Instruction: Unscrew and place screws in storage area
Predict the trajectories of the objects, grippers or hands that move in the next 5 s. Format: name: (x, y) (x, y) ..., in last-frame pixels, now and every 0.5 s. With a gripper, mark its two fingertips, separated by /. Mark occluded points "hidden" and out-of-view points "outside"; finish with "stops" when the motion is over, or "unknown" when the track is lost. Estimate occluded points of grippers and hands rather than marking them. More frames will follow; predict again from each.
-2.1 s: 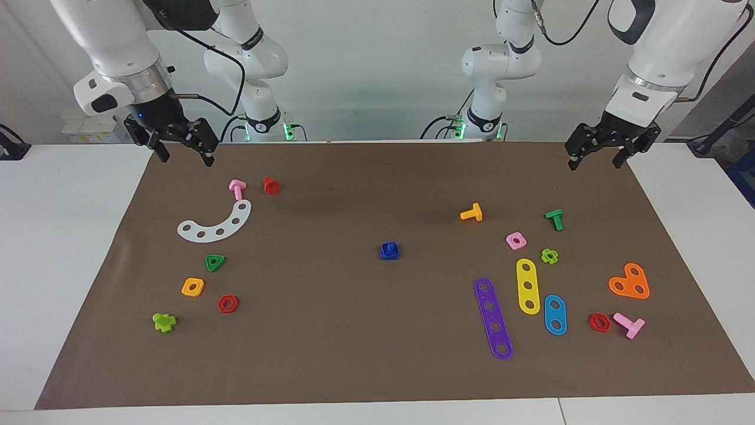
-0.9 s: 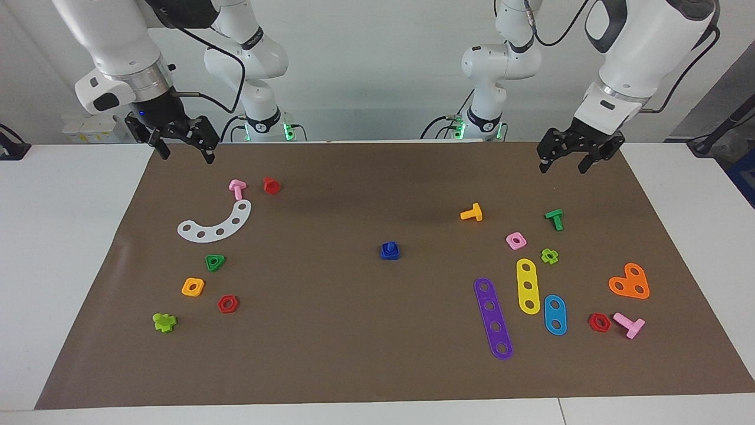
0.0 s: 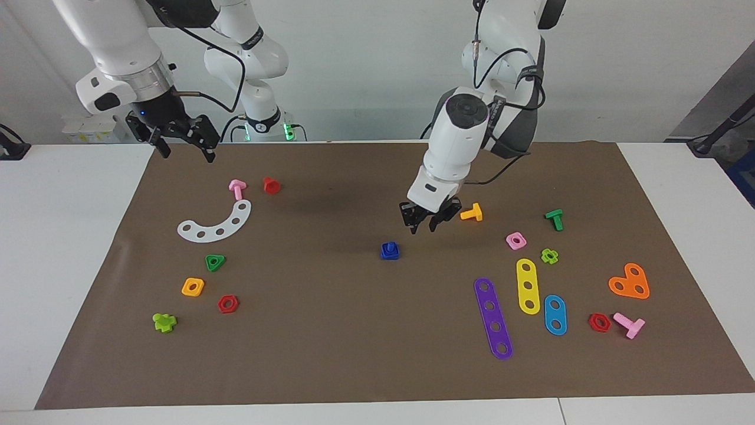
blue square nut: (389, 249) (389, 249) (389, 249) (389, 249) (390, 249) (390, 249) (390, 248) (390, 248) (391, 248) (397, 247) (428, 257)
robot's left gripper: (420, 226)/(433, 225) (385, 247)/(415, 243) (377, 250)/(406, 247) (376, 251)/(403, 249) (377, 249)/(400, 248) (379, 250)/(398, 249) (380, 250)/(396, 249) (381, 250)/(396, 249) (380, 249)/(395, 248) (385, 245)/(401, 243) (417, 255)/(433, 253)

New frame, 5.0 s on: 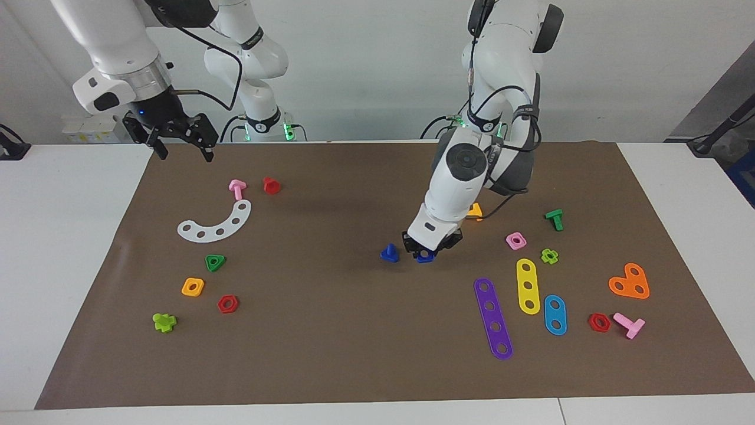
blue square nut: (425, 256) (464, 263) (480, 254) stops
blue triangle-head screw: (389, 253) (389, 253) (389, 253) (389, 253) (389, 253) (389, 253) (389, 253) (389, 253) (355, 258) (266, 258) (243, 257)
robot's left gripper: (413, 253)/(430, 252) (459, 258)/(475, 259) (472, 249)/(488, 251) (473, 249)/(493, 253) (491, 244)/(525, 249) (544, 228)/(579, 229) (567, 199)/(607, 198) (573, 174)/(614, 172) (568, 175)/(608, 173) stops
robot's right gripper: (168, 156)/(210, 159) (259, 175)/(300, 178) (364, 227)/(400, 227) (375, 250)/(407, 250) (380, 253)/(398, 253) (382, 254)/(396, 254) (383, 254)/(396, 254) (387, 254)/(393, 254) (355, 257)/(362, 258) (256, 257)/(264, 257) (239, 257)/(246, 257)

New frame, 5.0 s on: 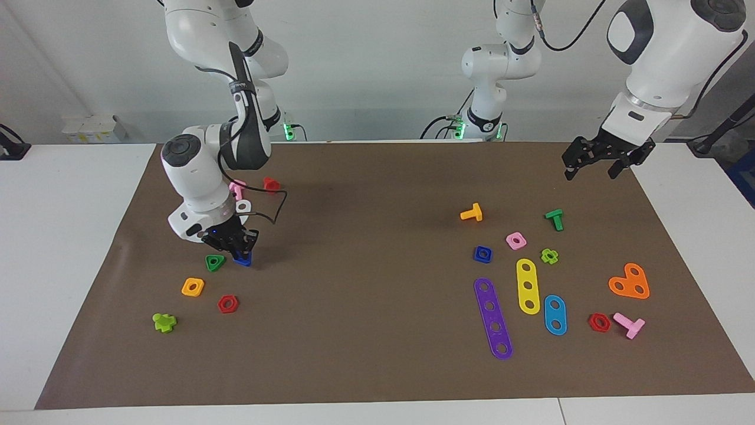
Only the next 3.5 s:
robot's right gripper: (239, 257)/(246, 257) (233, 259)/(240, 260) (229, 261)/(244, 262) (194, 238)/(231, 239) (159, 164)/(201, 167) (151, 144)/(194, 146) stops

